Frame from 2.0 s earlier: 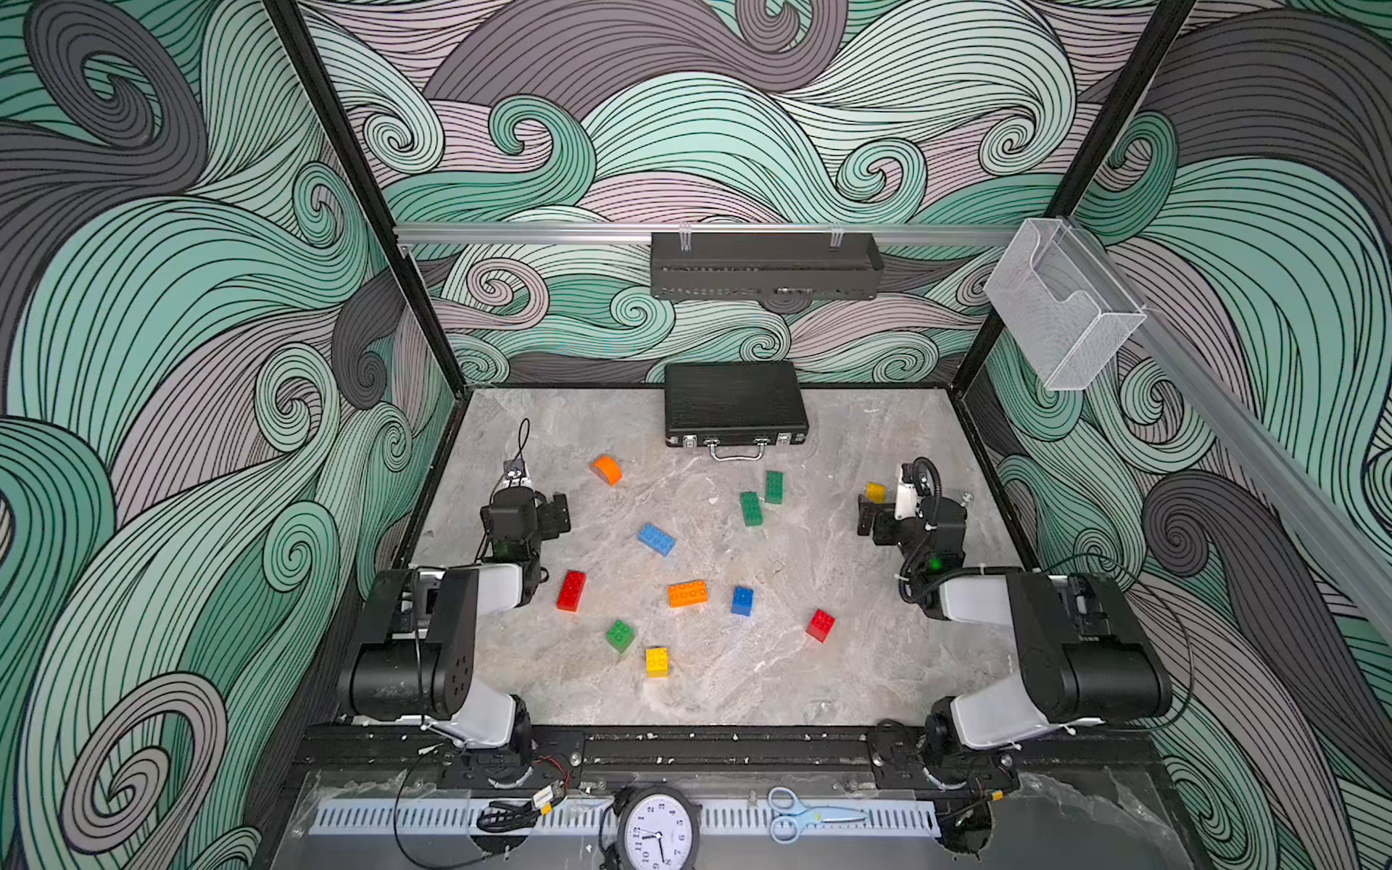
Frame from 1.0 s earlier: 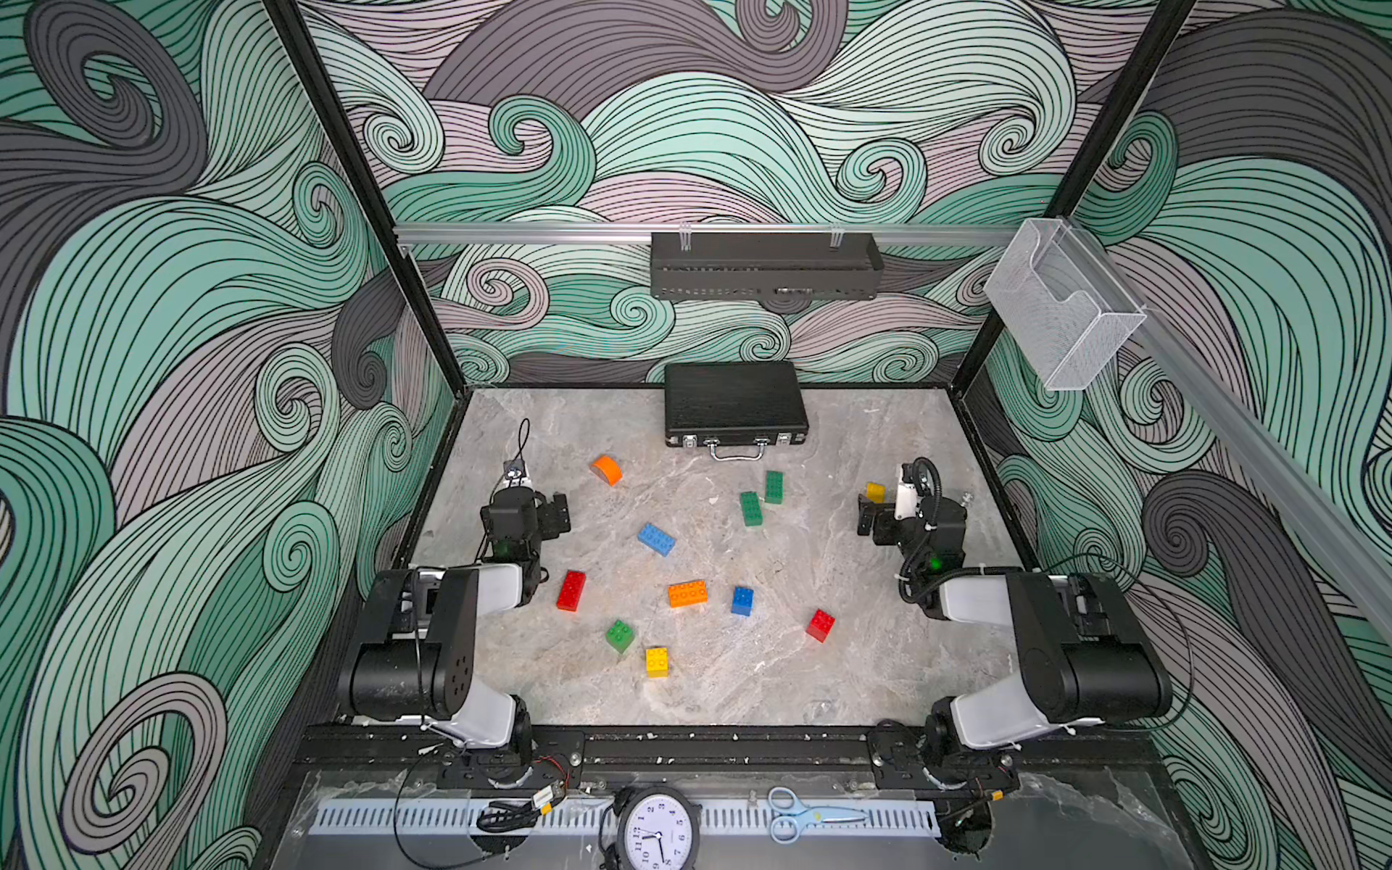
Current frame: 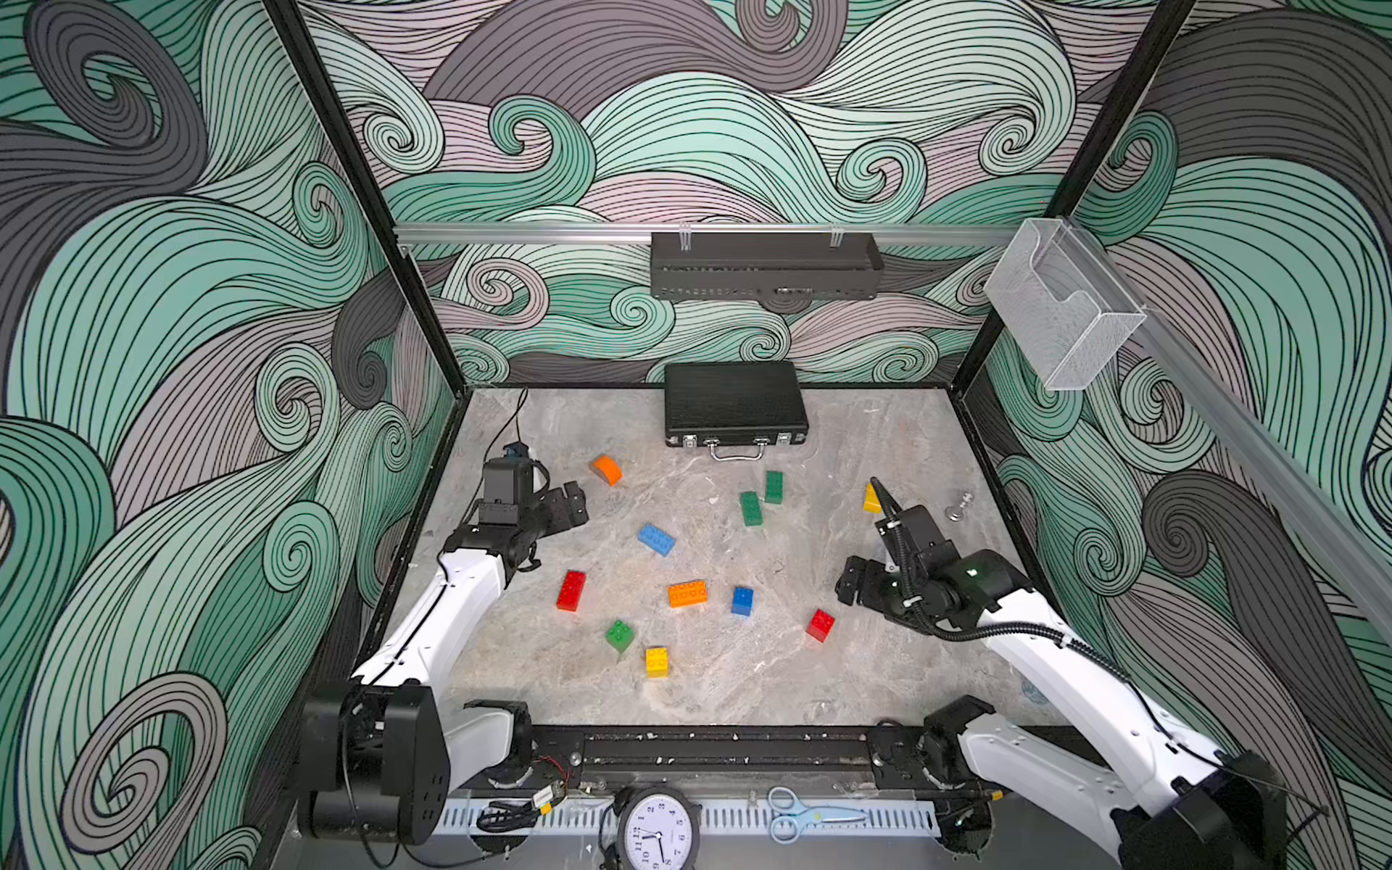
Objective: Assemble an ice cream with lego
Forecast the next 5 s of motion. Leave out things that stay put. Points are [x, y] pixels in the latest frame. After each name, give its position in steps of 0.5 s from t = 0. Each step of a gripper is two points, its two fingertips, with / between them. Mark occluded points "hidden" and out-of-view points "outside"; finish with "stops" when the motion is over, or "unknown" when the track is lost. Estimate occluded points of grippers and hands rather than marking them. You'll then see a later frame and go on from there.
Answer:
small red square brick: [820, 624] [820, 624] [820, 624] [815, 622] [794, 592] [787, 579] hidden hidden hidden hidden [785, 576]
robot's left gripper: [534, 511]/[583, 496] [543, 518]/[592, 503] [545, 520]/[593, 505] [544, 523]/[593, 508] [542, 525]/[591, 510] [537, 524]/[587, 509] [536, 526]/[587, 511] [552, 539]/[600, 523] [564, 544]/[610, 528] stops
robot's right gripper: [837, 588]/[891, 610] [811, 609]/[853, 626] [808, 612]/[840, 626] [808, 613]/[828, 621] [784, 580]/[801, 583] [774, 569]/[794, 568] [772, 569]/[807, 568] [752, 570]/[795, 574] [726, 592]/[760, 593] [732, 601]/[757, 602] [737, 593]/[755, 593]

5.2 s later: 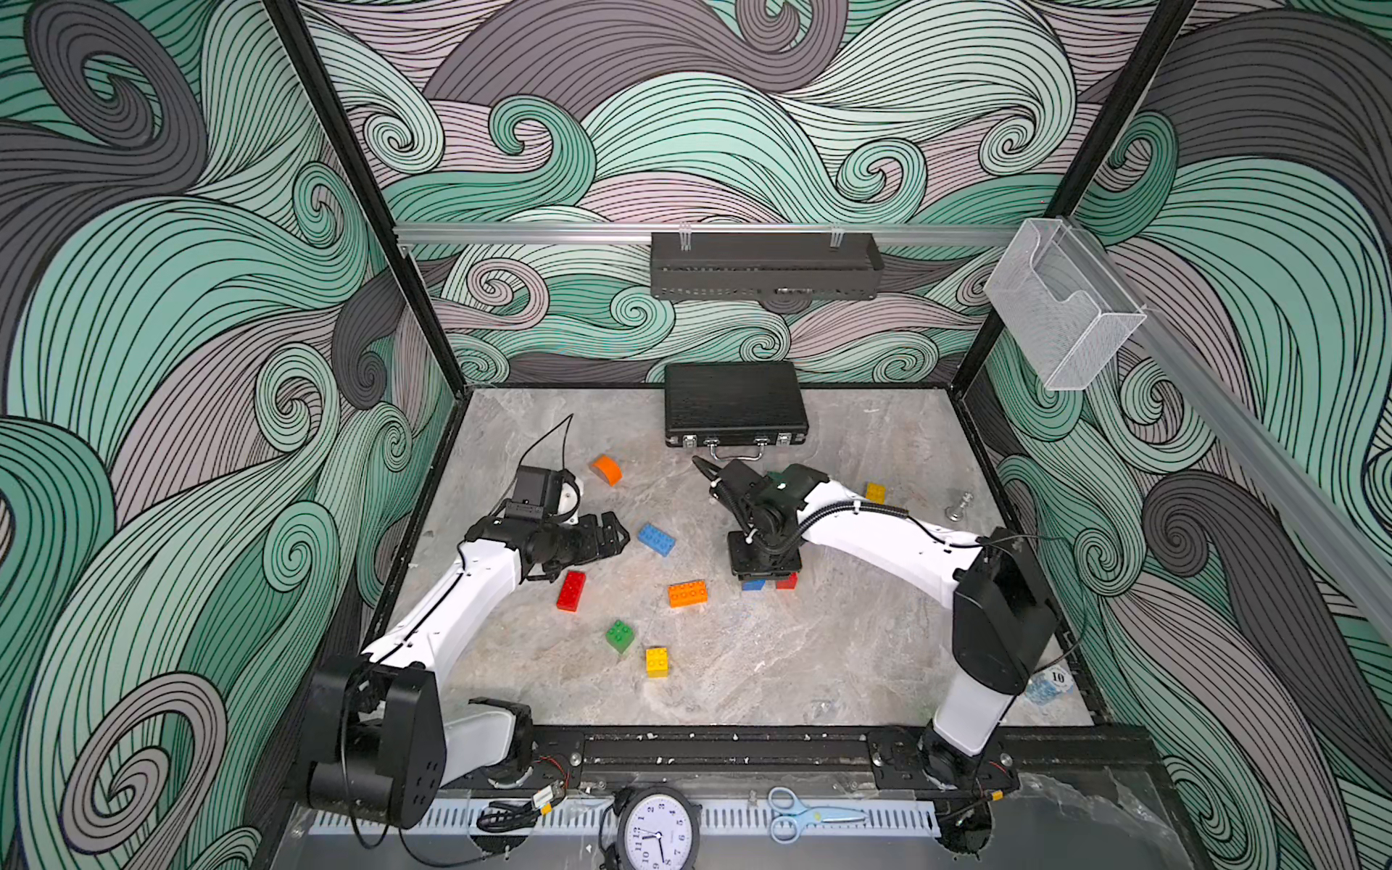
small blue square brick: [753, 576] [785, 561] [790, 564] stops
robot's right gripper: [744, 576]/[763, 575] [775, 560]/[793, 559] [781, 564]/[799, 561] [782, 564]/[799, 563] [780, 566]/[798, 565] [781, 569]/[799, 569] [782, 566]/[800, 567] [782, 566]/[802, 566] [784, 569]/[814, 568] [773, 542]/[821, 543] [763, 484]/[814, 481]

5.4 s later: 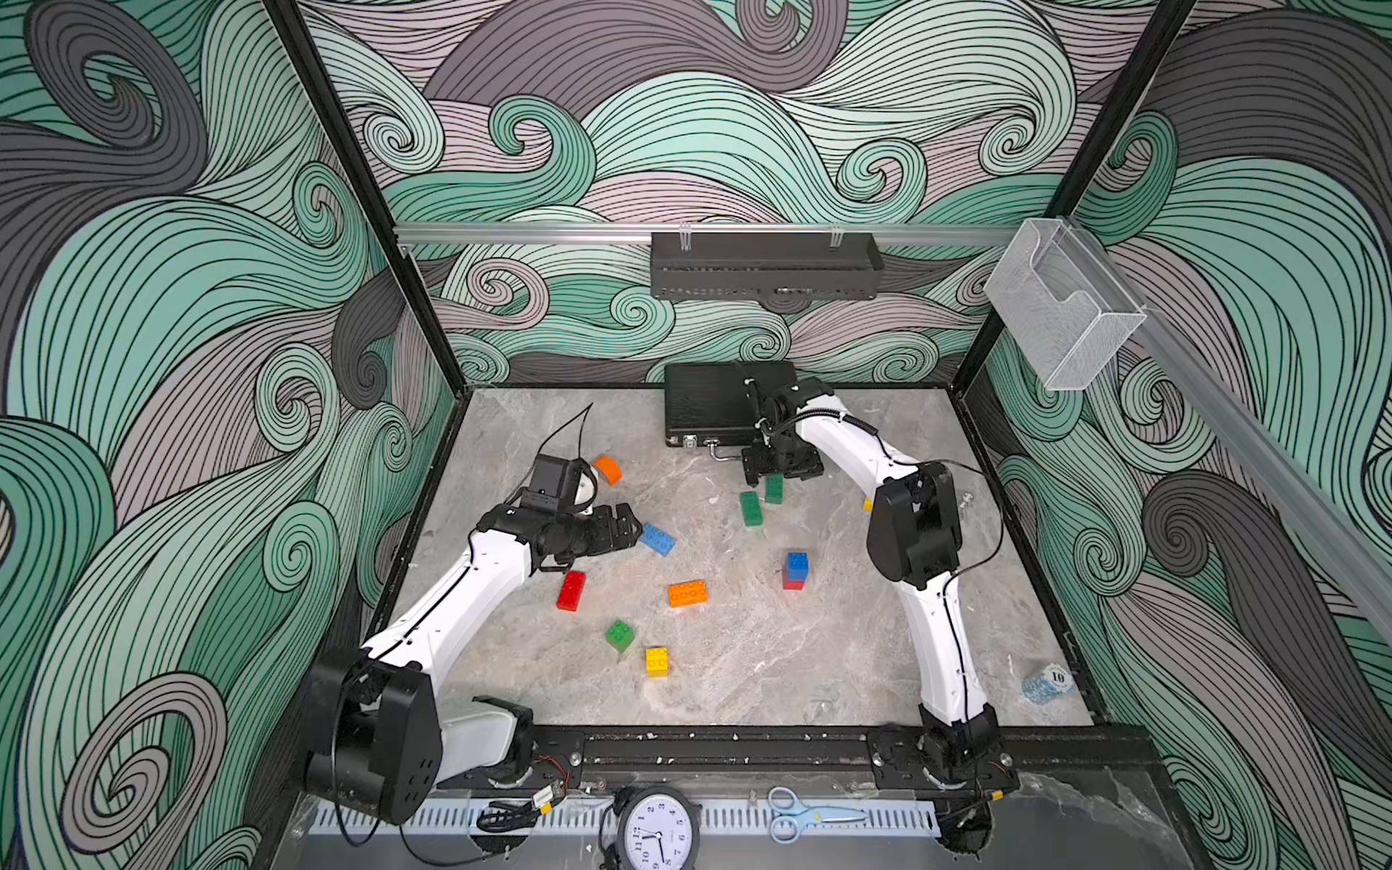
long dark green brick: [774, 485] [779, 485] [784, 485] [787, 485] [788, 485] [789, 485] [790, 485] [793, 488] [801, 506] [807, 544] [802, 555]
robot's right gripper: [756, 482]/[802, 476] [763, 483]/[806, 478] [775, 497]/[817, 490] [807, 493]/[853, 490] [772, 469]/[820, 474] [769, 475]/[810, 482] [772, 480]/[808, 487] [774, 480]/[805, 486] [796, 494]/[830, 499] [791, 539]/[827, 540] [782, 555]/[819, 554]

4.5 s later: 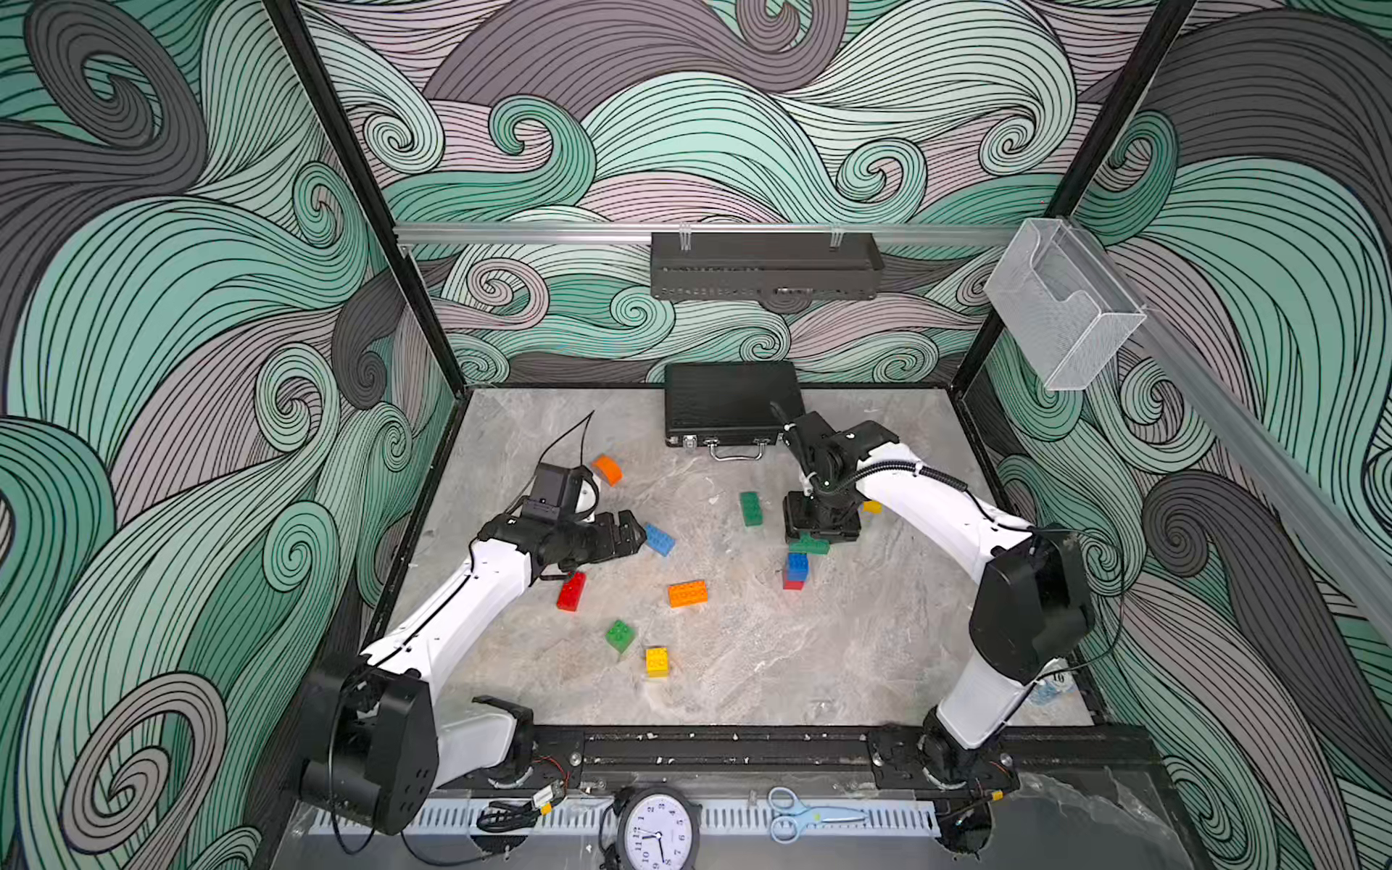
robot's left gripper: [600, 549]/[645, 537] [600, 548]/[645, 536] [600, 549]/[645, 536] [599, 550]/[644, 538] [598, 549]/[644, 537] [597, 550]/[643, 538] [595, 549]/[642, 537] [592, 550]/[639, 537] [589, 553]/[637, 541] [577, 560]/[623, 542] [573, 574]/[613, 547]
robot's right gripper: [791, 539]/[827, 540] [782, 555]/[819, 554] [783, 556]/[819, 555] [782, 560]/[817, 556] [782, 564]/[816, 557] [781, 559]/[817, 558] [784, 563]/[823, 565] [782, 569]/[833, 572] [769, 554]/[830, 558] [688, 579]/[746, 571] [662, 592]/[713, 583]

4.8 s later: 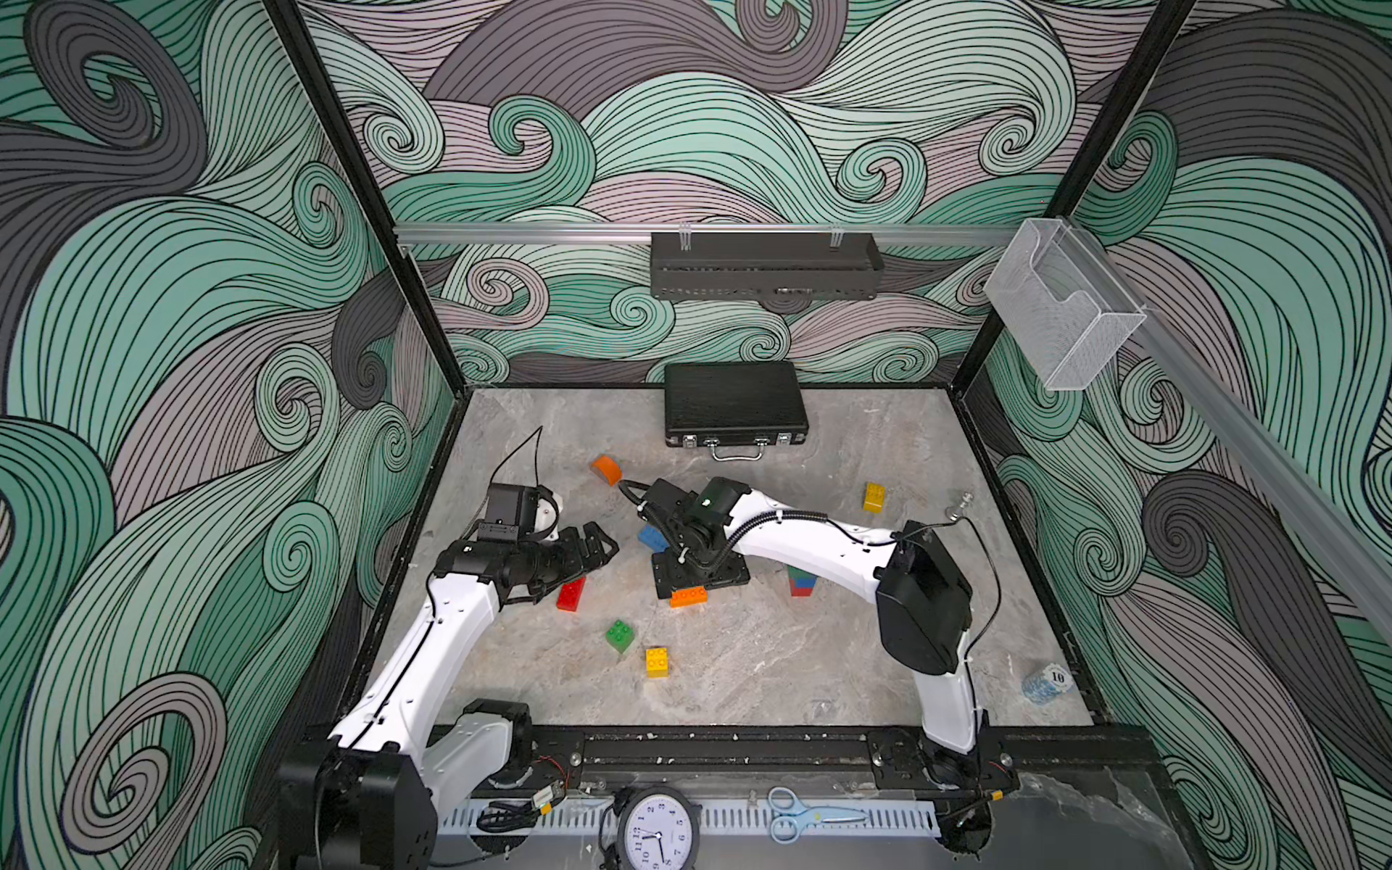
long orange brick: [687, 592] [687, 592] [687, 594] [694, 586] [721, 565] [777, 545] [812, 552] stops
robot's left gripper: [573, 571]/[616, 548] [574, 575]/[613, 547] [574, 576]/[612, 547] [574, 575]/[612, 547] [585, 574]/[621, 546] [618, 558]/[656, 537] stops
robot's right gripper: [667, 591]/[723, 582] [658, 594]/[705, 585] [665, 595]/[706, 587] [670, 594]/[704, 587] [696, 556]/[733, 553] [768, 537]/[807, 536] [798, 545]/[836, 543] [796, 552]/[834, 549] stops

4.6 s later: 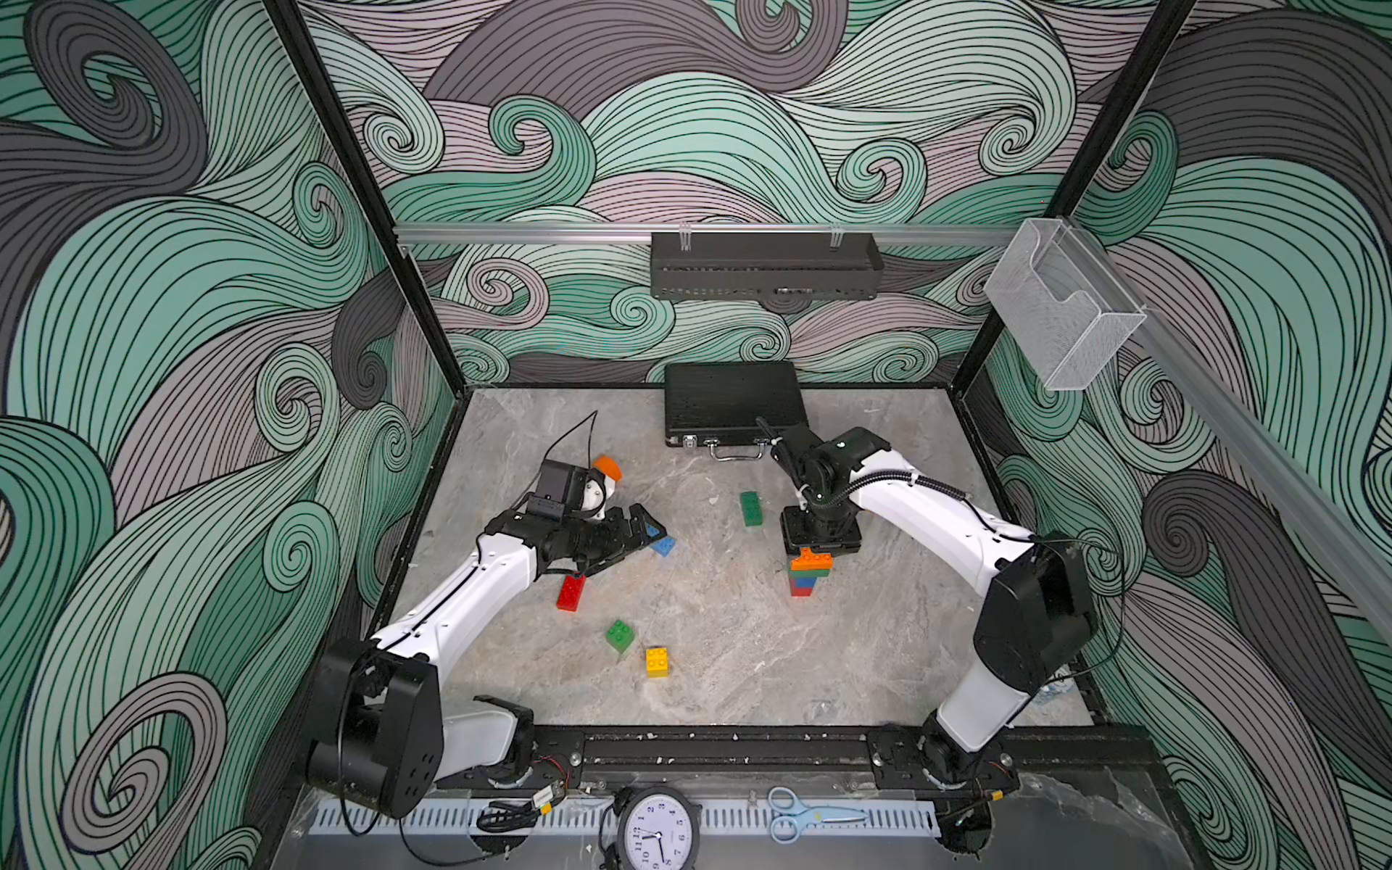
long orange brick: [811, 559] [812, 560] [813, 561] [813, 562] [813, 563] [811, 563] [811, 563] [812, 563] [809, 565] [798, 571] [787, 576]
robot's right gripper: [793, 556]/[830, 554] [792, 556]/[830, 554] [796, 555]/[832, 555] [795, 556]/[831, 556] [794, 559]/[830, 558] [793, 562]/[829, 561] [793, 562]/[830, 562] [792, 559]/[829, 559] [793, 568]/[831, 567] [785, 574]/[823, 573] [769, 579]/[807, 576]

